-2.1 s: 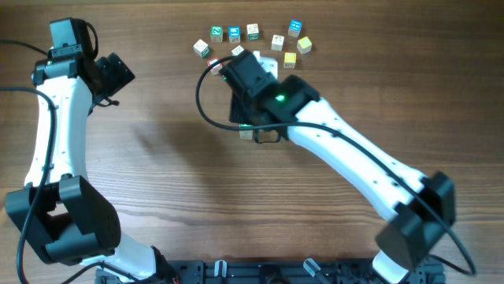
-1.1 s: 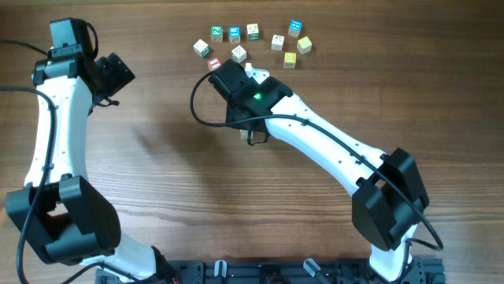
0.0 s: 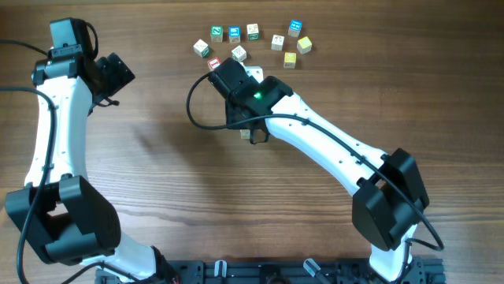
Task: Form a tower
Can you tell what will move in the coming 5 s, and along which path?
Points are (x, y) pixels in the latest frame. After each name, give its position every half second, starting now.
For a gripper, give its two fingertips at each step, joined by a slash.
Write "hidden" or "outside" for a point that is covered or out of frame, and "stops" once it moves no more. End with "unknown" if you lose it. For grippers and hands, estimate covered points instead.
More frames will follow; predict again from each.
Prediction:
robot's right gripper: (240, 115)/(253, 115) (241, 115)/(253, 115) (240, 116)/(253, 114) (230, 118)/(263, 113) (305, 88)/(305, 88) (301, 29)/(317, 34) (284, 7)/(321, 12) (291, 32)/(325, 37) (295, 38)/(318, 43) (298, 40)/(316, 43) (301, 43)/(310, 41)

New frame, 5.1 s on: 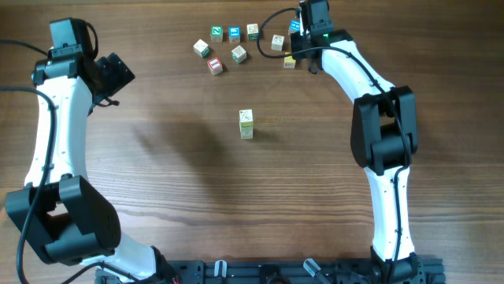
yellow-topped letter block: hidden hidden hidden (300, 93) (291, 101) (283, 110) (281, 113) stops
robot's right gripper: (301, 43)/(309, 41) (307, 33)/(316, 32) (305, 79)/(314, 79) (287, 90)/(296, 90) (278, 94)/(287, 94) (278, 105)/(287, 105) (272, 106)/(294, 106) (273, 108)/(293, 108) (272, 109)/(292, 109) (265, 108)/(297, 108) (275, 112)/(291, 112)

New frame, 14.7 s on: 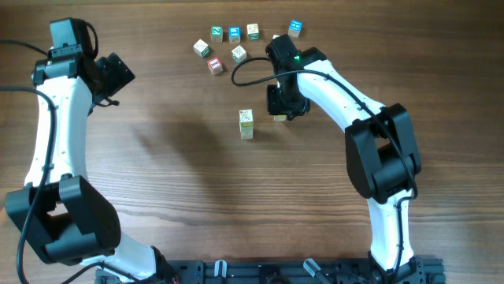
yellow-topped letter block: (280, 114) (267, 108) (255, 102) (246, 101) (240, 109) (234, 116) hidden hidden hidden hidden hidden
robot's right gripper: (275, 112)/(287, 112) (277, 102)/(286, 102) (263, 85)/(272, 85) (243, 100)/(253, 99) (235, 110)/(245, 109) (231, 116)/(241, 114) (214, 134)/(225, 132) (241, 108)/(252, 107) (241, 106)/(251, 104) (243, 98)/(253, 97) (244, 97)/(254, 96)

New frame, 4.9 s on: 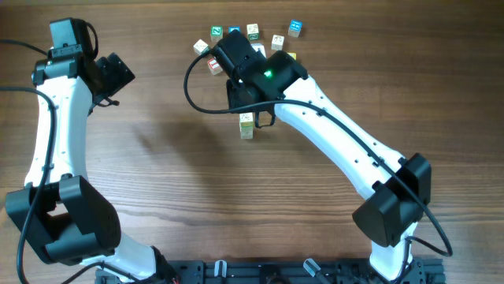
robot's right gripper: (244, 98)/(254, 97) (243, 97)/(253, 96) (241, 112)/(251, 111) (240, 113)/(250, 112) (242, 113)/(252, 111) (240, 113)/(254, 111) (227, 110)/(260, 105) (289, 65)/(327, 69) (314, 48)/(353, 50) stops

